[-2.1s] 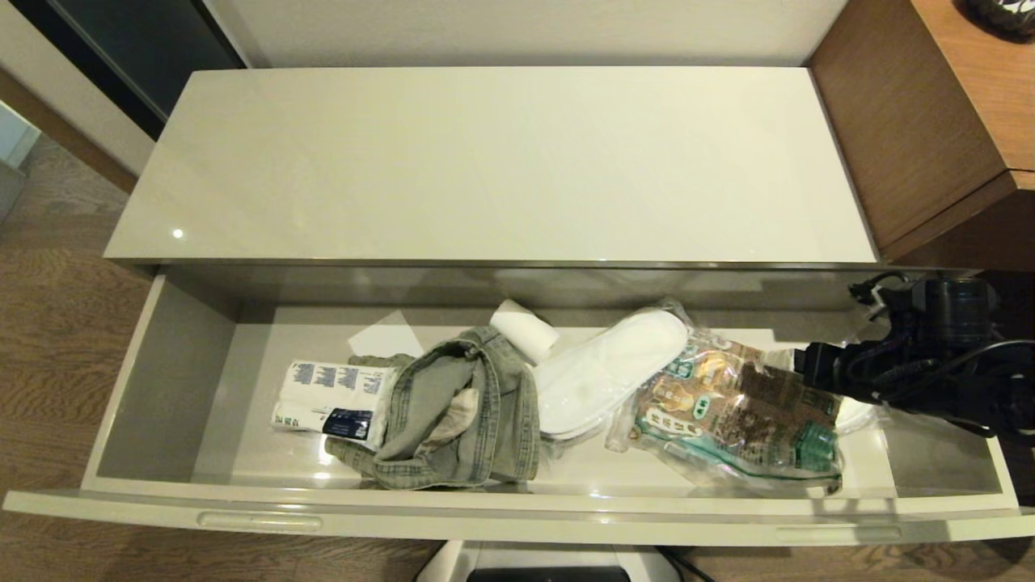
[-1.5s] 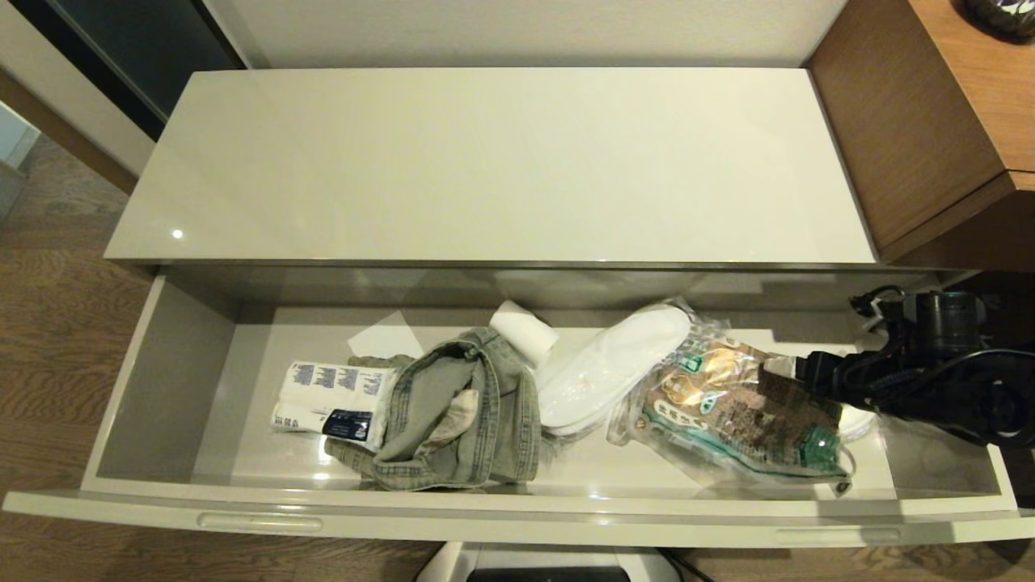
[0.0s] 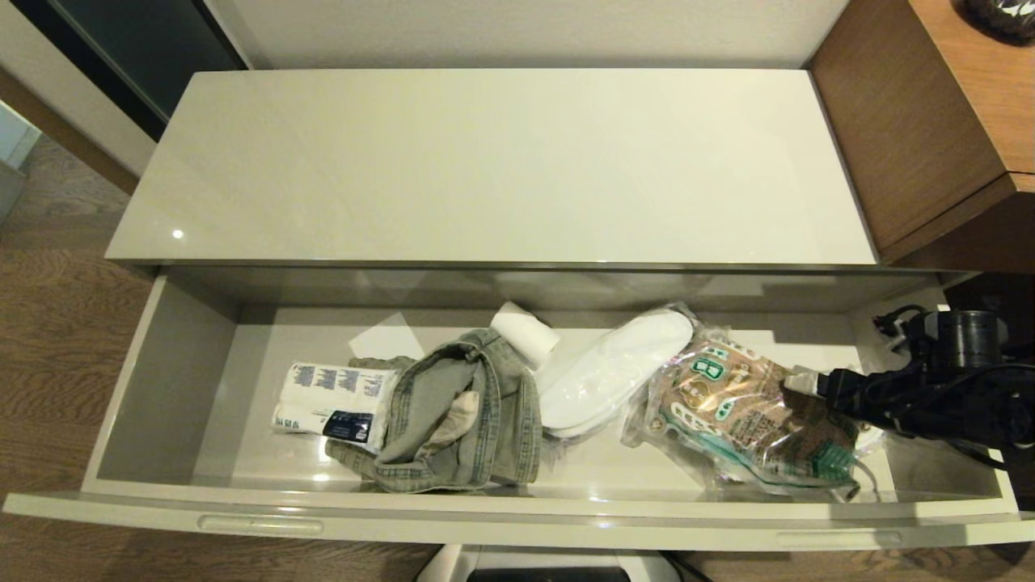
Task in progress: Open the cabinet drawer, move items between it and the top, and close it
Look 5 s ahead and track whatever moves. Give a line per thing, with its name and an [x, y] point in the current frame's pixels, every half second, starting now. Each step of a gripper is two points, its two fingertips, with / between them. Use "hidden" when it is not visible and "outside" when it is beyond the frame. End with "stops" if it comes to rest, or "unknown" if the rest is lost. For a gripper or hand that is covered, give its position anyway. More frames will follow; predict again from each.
brown and green snack bag: [749, 414] [750, 415] [750, 415] [749, 417] [749, 417] [750, 414] [752, 415] [740, 418] [730, 418] [723, 421] [715, 426]
robot's right gripper: [779, 398]/[843, 420] [780, 396]/[845, 418] [784, 379]/[850, 401] [785, 399]/[853, 423] [789, 402]/[860, 428] [788, 388]/[861, 414] [782, 374]/[851, 400] [765, 389]/[828, 416] [757, 390]/[818, 418] [759, 425]/[825, 437] [752, 448]/[817, 457]

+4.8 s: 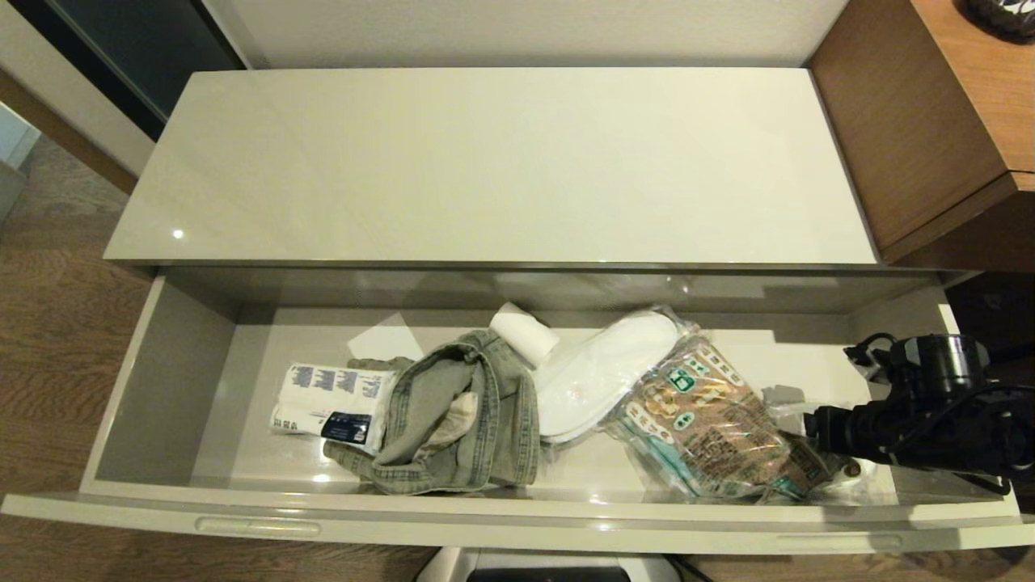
brown and green snack bag: [720, 425] [707, 428] [700, 430] [694, 432] [694, 432] [694, 432] [694, 432] [695, 431] [697, 428] [724, 425] [749, 428]
robot's right gripper: [755, 440]/[821, 450] [742, 454]/[805, 461] [726, 462]/[782, 472] [724, 461]/[780, 474] [729, 460]/[774, 470] [736, 461]/[769, 468] [738, 461]/[768, 468] [739, 461]/[768, 468] [747, 435]/[770, 443] [778, 410]/[788, 413] [794, 398]/[803, 402]

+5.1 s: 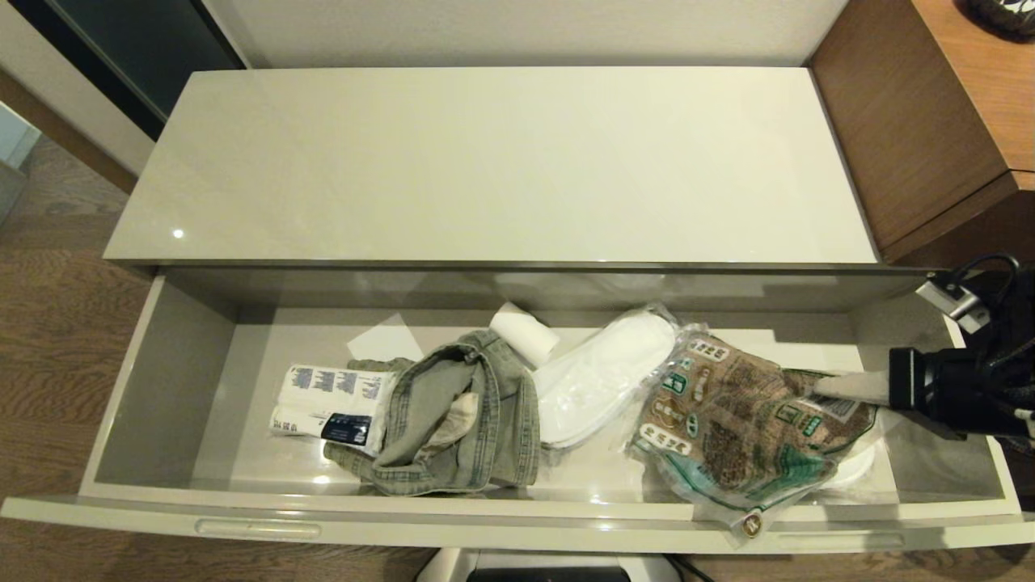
brown and green snack bag: [752, 428] [803, 383] [853, 337] [905, 275] [906, 222] [906, 193] [906, 194] [901, 206] [917, 182] [935, 149] [932, 145]
robot's right gripper: [798, 392]/[807, 395] [847, 331]/[854, 336] [910, 252]/[914, 260] [1024, 123]/[1025, 134] outside [1013, 27]/[1017, 35] [1002, 26]/[1008, 32] [935, 120]/[942, 124] [1000, 32]/[1007, 36] outside outside

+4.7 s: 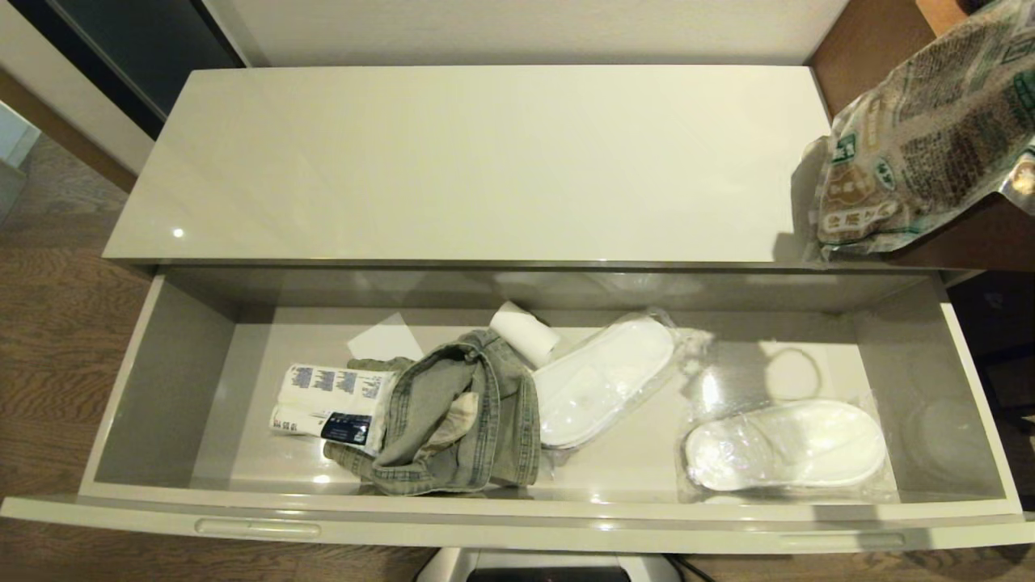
brown and green snack bag: [940, 137] [926, 152] [913, 167] [909, 167] [909, 161] stops
robot's right gripper: outside [989, 11]/[995, 15] [922, 107]/[928, 110] [951, 76]/[958, 79] [939, 86]/[945, 88] [950, 79]/[956, 80] [937, 94]/[943, 96] [927, 89]/[965, 98] [955, 34]/[1026, 54] outside outside

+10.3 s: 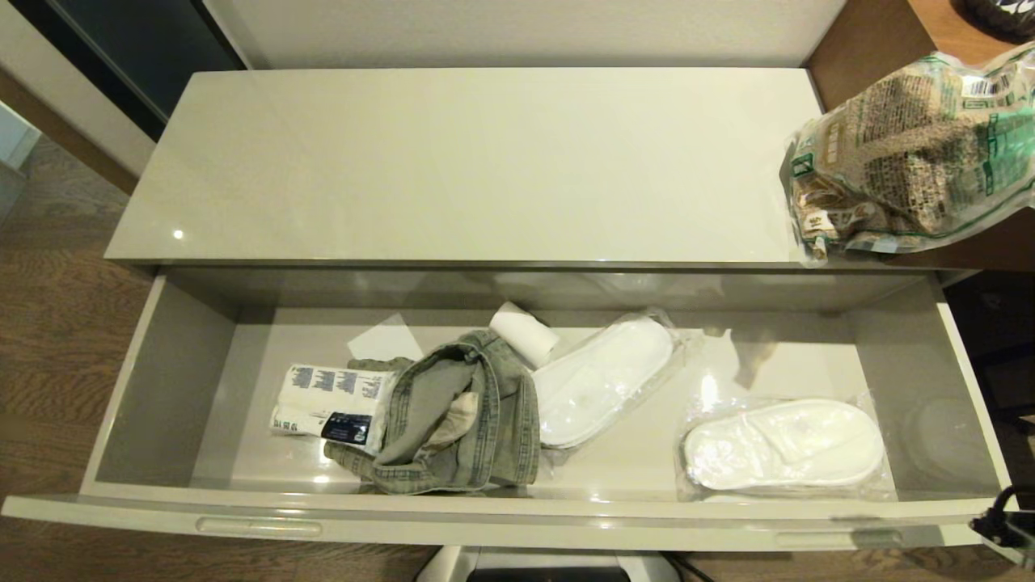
glossy cream cabinet drawer: [545, 412] [545, 411] [543, 388] [533, 296] [528, 257] [526, 247] stops
robot's right gripper: outside outside [795, 503]/[798, 505] [787, 350]/[789, 352] [800, 285]/[802, 286] [859, 294]/[862, 296] outside outside outside outside outside

